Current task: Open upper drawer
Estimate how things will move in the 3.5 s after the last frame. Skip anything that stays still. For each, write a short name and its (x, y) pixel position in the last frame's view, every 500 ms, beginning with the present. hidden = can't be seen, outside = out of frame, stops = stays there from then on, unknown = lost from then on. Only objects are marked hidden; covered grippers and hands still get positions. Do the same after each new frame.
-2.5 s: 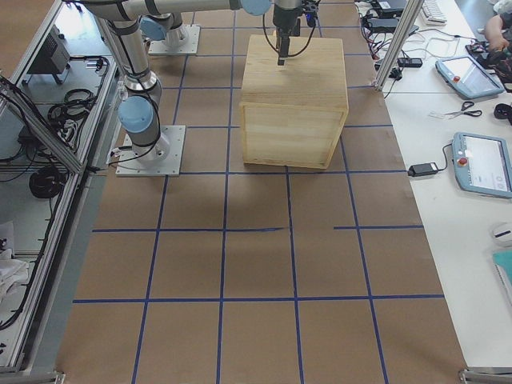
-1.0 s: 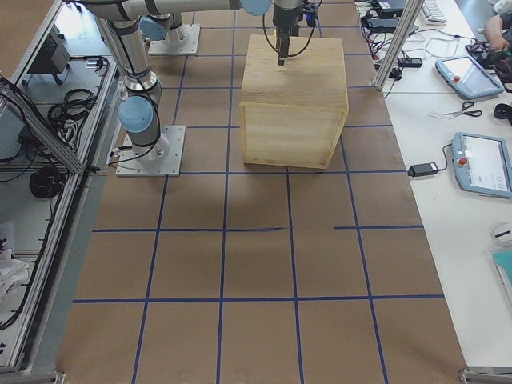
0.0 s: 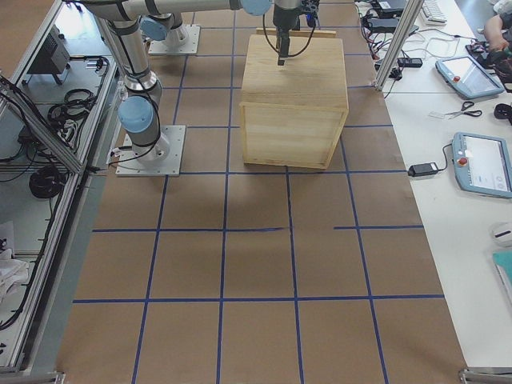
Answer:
wooden upper drawer: (295, 62) (295, 56) (296, 51) (296, 49) stops

